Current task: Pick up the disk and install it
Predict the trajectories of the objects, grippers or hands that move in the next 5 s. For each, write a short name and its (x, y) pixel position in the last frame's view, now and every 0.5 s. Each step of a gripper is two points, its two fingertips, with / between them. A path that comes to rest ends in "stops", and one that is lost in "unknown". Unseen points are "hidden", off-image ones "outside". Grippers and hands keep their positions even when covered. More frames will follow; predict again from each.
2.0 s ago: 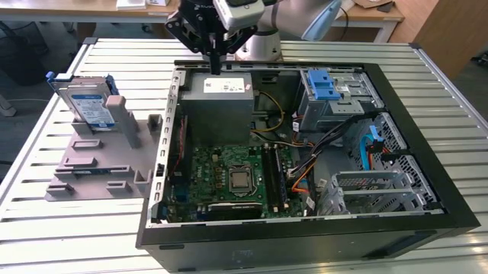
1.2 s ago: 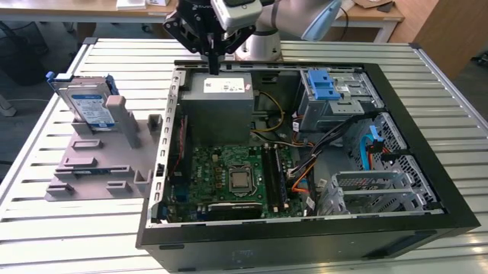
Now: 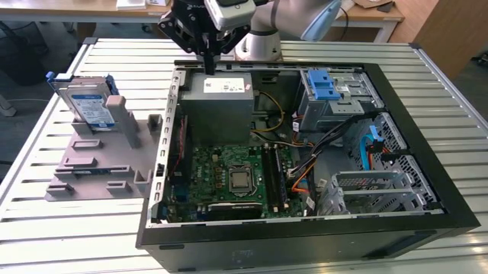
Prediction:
gripper: (211, 73)/(211, 73) (206, 73)/(206, 73) (200, 72)/(200, 72) (197, 72)/(197, 72) (197, 72)/(197, 72) (196, 72)/(196, 72) (195, 73)/(194, 73) (194, 73)/(193, 73) (193, 73)/(192, 73) stops

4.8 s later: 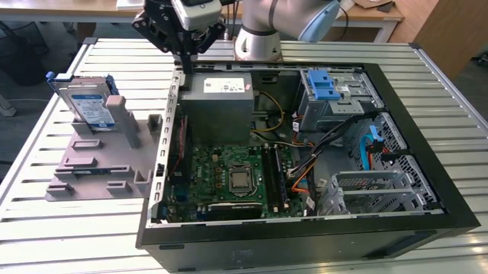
gripper: (190, 73)/(190, 73) (189, 73)/(188, 73) (187, 74)/(187, 74) (186, 74)/(186, 74) (185, 74)/(185, 74) (182, 74)/(182, 74) (180, 75)/(180, 75) (178, 75)/(178, 75) (176, 75)/(176, 75) (174, 76)/(174, 76) (172, 76)/(172, 76)

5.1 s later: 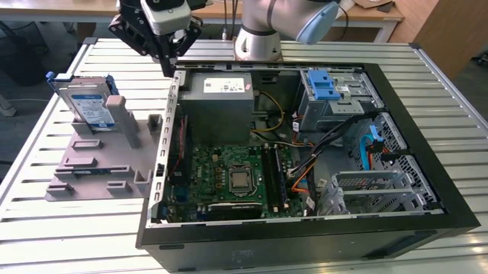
gripper: (172, 76)/(171, 76) (170, 76)/(169, 76) (167, 77)/(167, 77) (165, 77)/(165, 77) (164, 77)/(163, 77) (162, 78)/(162, 78) (160, 78)/(160, 78) stops

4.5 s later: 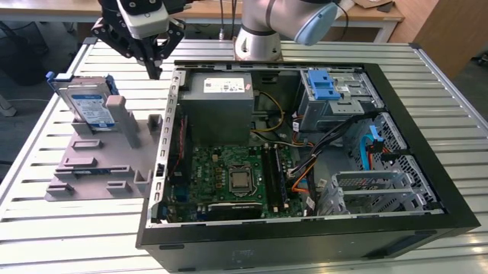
gripper: (157, 78)/(157, 78) (157, 78)/(156, 78) (154, 78)/(153, 78) (150, 78)/(149, 78) (145, 78)/(145, 78) (139, 77)/(139, 77) (133, 76)/(133, 76) (126, 74)/(126, 74) (120, 72)/(120, 72) (113, 71)/(112, 71) (112, 71)/(112, 71)

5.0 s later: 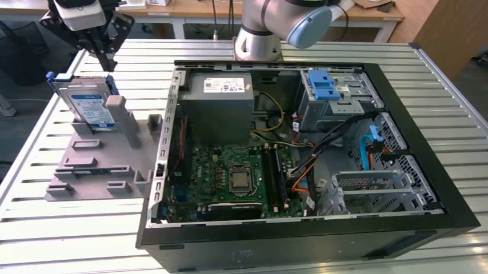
gripper: (112, 71)/(112, 71) (111, 71)/(111, 71) (109, 71)/(109, 71) (108, 71)/(107, 71) (107, 71)/(106, 71) (106, 72)/(106, 72) (105, 72)/(105, 72) (104, 72)/(104, 72) stops

